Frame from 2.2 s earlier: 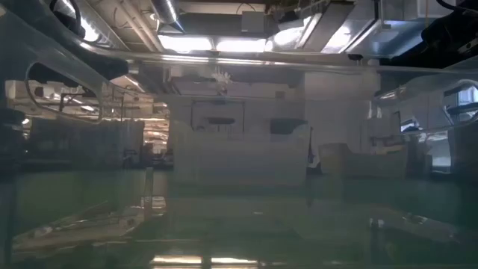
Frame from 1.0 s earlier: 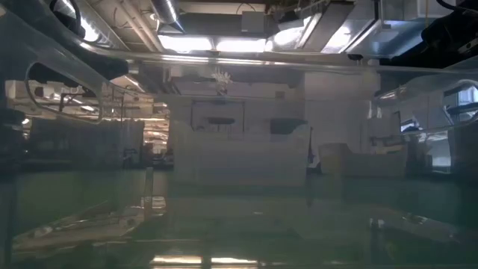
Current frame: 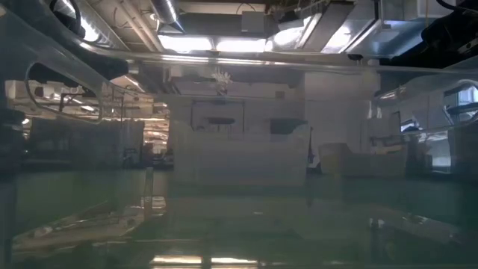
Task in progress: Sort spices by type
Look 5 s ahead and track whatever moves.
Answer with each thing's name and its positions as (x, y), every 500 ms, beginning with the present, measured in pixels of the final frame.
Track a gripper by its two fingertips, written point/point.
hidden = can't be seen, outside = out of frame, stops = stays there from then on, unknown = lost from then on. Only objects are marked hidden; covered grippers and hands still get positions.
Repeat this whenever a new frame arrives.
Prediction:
robot's left gripper: (127, 72)/(127, 72) (127, 72)/(127, 72) (128, 56)/(128, 56) (127, 34)/(127, 34) (147, 40)/(147, 40) (137, 51)/(137, 51) (127, 93)/(127, 93) (107, 100)/(114, 104) (96, 104)/(106, 112) (88, 115)/(97, 126) (93, 117)/(103, 127)
robot's right gripper: (379, 71)/(377, 73) (379, 71)/(377, 73) (379, 71)/(377, 73) (378, 40)/(376, 42) (376, 34)/(375, 36) (380, 23)/(379, 25) (371, 17)/(371, 18) outside (309, 29)/(310, 28) (304, 32)/(305, 32) (303, 33)/(304, 33)

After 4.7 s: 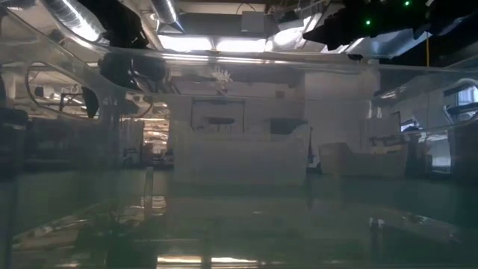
small spice jar: (111, 146) (111, 146) (111, 146) (111, 146) (111, 146) (111, 146) (111, 146) (111, 146) (127, 130) (167, 111) (196, 113)
robot's left gripper: (93, 117)/(103, 127) (91, 119)/(100, 130) (92, 124)/(101, 135) (91, 127)/(98, 139) (93, 126)/(101, 134) (95, 115)/(103, 122) (91, 131)/(101, 135) (95, 138)/(102, 142) (121, 122)/(126, 124) (166, 95)/(170, 95) (192, 96)/(197, 96)

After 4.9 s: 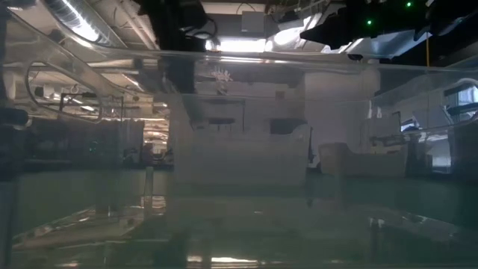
small spice jar: (194, 111) (203, 118) (213, 124) (222, 130) hidden hidden hidden hidden hidden hidden hidden
robot's left gripper: (187, 95)/(192, 95) (214, 103)/(220, 104) (216, 130)/(221, 133) (220, 135)/(225, 138) (215, 139)/(222, 142) (205, 99)/(212, 102) (172, 71)/(181, 72) (126, 76)/(135, 78) (79, 96)/(84, 95) (37, 96)/(41, 93) (31, 101)/(31, 100)

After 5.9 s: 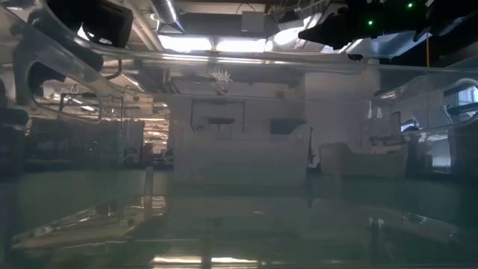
brown spice jar: (91, 147) (91, 147) (91, 147) (91, 147) (91, 147) (91, 147) (91, 147) (91, 147) (97, 145) (102, 143) (162, 111)
robot's left gripper: (19, 104)/(19, 104) (27, 105)/(27, 105) (11, 109)/(11, 109) (21, 111)/(21, 111) (78, 102)/(78, 102) (75, 108)/(78, 106) (75, 132)/(79, 131) (71, 147)/(71, 149) (66, 164)/(66, 168) (89, 149)/(88, 150) (183, 100)/(186, 98)

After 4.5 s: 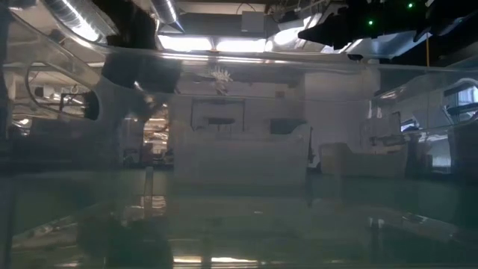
brown spice jar: (102, 143) (162, 111) (216, 90) (234, 115) (223, 123) (223, 130) hidden hidden hidden hidden hidden
robot's left gripper: (89, 149)/(88, 150) (183, 100)/(186, 98) (222, 75)/(227, 74) (238, 99)/(243, 98) (224, 123)/(230, 123) (220, 129)/(226, 129) (221, 124)/(229, 123) (201, 92)/(209, 92) (159, 95)/(171, 98) (133, 112)/(145, 118) (126, 119)/(131, 124)

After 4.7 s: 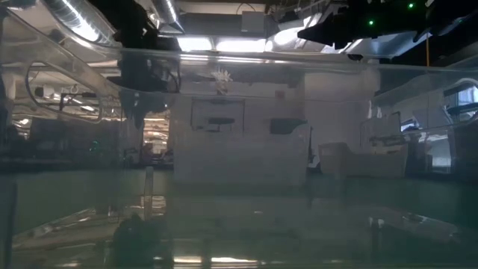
robot's left gripper: (129, 118)/(138, 125) (122, 121)/(125, 124) (111, 123)/(111, 123) (108, 137)/(108, 138) (108, 144)/(109, 144) (115, 147)/(115, 147) (124, 147)/(124, 147) (129, 134)/(129, 134) (131, 97)/(133, 97) (132, 118)/(139, 118) (125, 141)/(133, 142)
robot's right gripper: (297, 31)/(298, 31) (297, 27)/(298, 27) (295, 31)/(296, 31) (286, 37)/(287, 36) stops

